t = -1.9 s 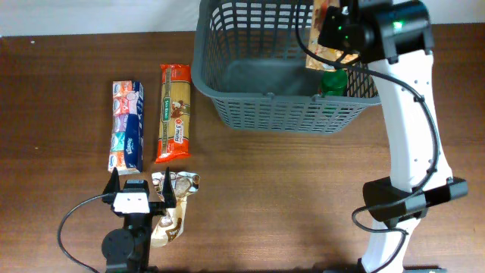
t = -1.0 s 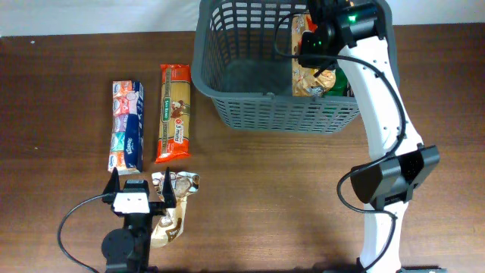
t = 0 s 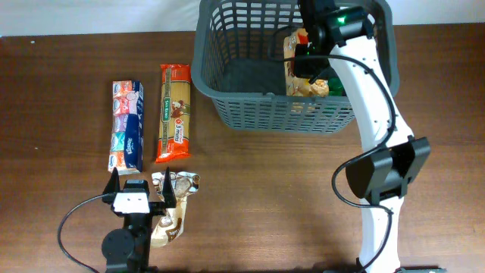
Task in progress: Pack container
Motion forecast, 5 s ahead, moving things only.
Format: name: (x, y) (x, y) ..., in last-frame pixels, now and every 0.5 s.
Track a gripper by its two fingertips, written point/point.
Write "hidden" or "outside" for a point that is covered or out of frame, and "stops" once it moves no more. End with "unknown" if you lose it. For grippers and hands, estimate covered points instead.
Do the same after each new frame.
robot's left gripper: (125, 170)/(166, 169) (125, 170)/(166, 169) (125, 170)/(166, 169) (125, 170)/(166, 169) (125, 170)/(166, 169) (125, 170)/(166, 169) (125, 170)/(166, 169) (125, 172)/(168, 175) (86, 123)/(143, 134) (115, 104)/(157, 112) (141, 111)/(175, 114)
robot's right gripper: (309, 74)/(312, 74) (305, 84)/(307, 84) (290, 82)/(322, 83) (291, 49)/(330, 51) (437, 5)/outside outside outside outside stops

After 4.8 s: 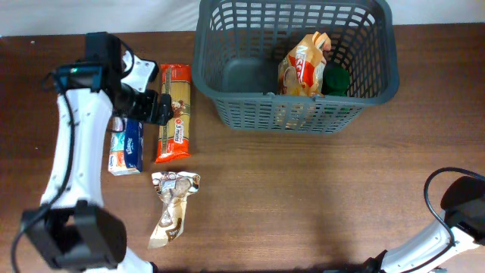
red spaghetti packet: (174, 113) (174, 113) (174, 113) (174, 113) (174, 113) (174, 113) (171, 105) (161, 71) (153, 26) (203, 14) (243, 19)
robot's left gripper: (136, 110)/(172, 115) (144, 106)/(178, 108) (153, 110)/(187, 111) (161, 118)/(193, 118) (162, 124)/(194, 125) (162, 125)/(193, 125) (175, 123)/(176, 123) (163, 77)/(164, 77) (148, 24)/(150, 24) (233, 5)/(234, 6) (257, 9)/(258, 10)

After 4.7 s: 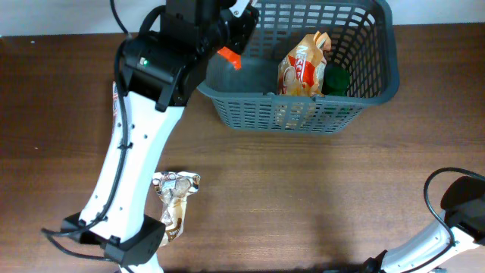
red spaghetti packet: (224, 9) (256, 25) (268, 37) (269, 50) (268, 62) (267, 67) stops
robot's left gripper: (243, 1)/(244, 2) (261, 23)/(262, 23) (272, 37)/(273, 37) (272, 56)/(273, 56) (261, 61)/(279, 63) (259, 56)/(284, 58) (171, 35)/(216, 36) (81, 78)/(127, 66) (105, 120)/(142, 108) (105, 131)/(140, 119) (111, 138)/(144, 128)

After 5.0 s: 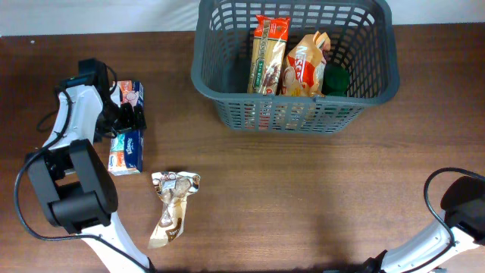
Kleenex tissue multipack: (127, 127) (127, 127) (112, 77) (130, 26) (210, 8) (244, 20) (246, 36) (245, 43) (243, 52) (242, 57) (241, 56)
robot's left gripper: (111, 138)/(144, 128) (122, 141)/(146, 135) (133, 133)/(135, 132) outside outside (250, 20)/(252, 21) (250, 38)/(253, 38) (245, 50)/(247, 50) (236, 55)/(256, 54) (226, 54)/(251, 55) (140, 15)/(194, 16)

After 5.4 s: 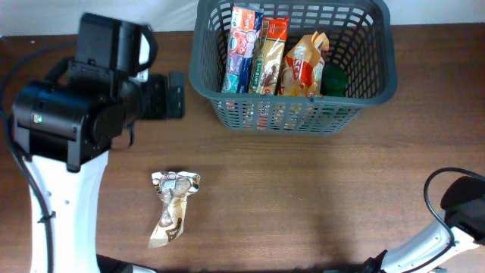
crumpled beige and brown pouch: (174, 206) (174, 206) (174, 206) (174, 206) (174, 206) (177, 207) (184, 206) (191, 196) (190, 146) (144, 54) (173, 107)
robot's left gripper: (125, 92)/(178, 92) (132, 171)/(179, 162) (153, 213)/(192, 202) (168, 201)/(204, 192) (170, 212)/(205, 205) (176, 214)/(211, 210) (181, 222)/(205, 218) (195, 216)/(195, 216) (202, 151)/(202, 151) (138, 58)/(138, 58) (171, 26)/(171, 26)

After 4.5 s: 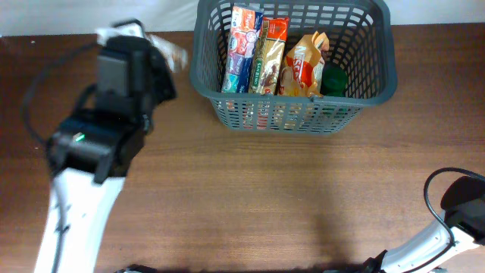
crumpled beige and brown pouch: (142, 50) (171, 103) (196, 149) (196, 149) (196, 149) (196, 149) (196, 149) (196, 149) (183, 139) (158, 119) (134, 100)
robot's left gripper: (143, 62)/(143, 62) (163, 28)/(163, 28) (218, 33)/(220, 33) (133, 67)/(171, 61) (133, 112)/(169, 98) (164, 145)/(192, 130) (185, 150)/(213, 139) (189, 157)/(213, 146) (201, 151)/(201, 151) (190, 146)/(190, 146) (141, 102)/(141, 102)

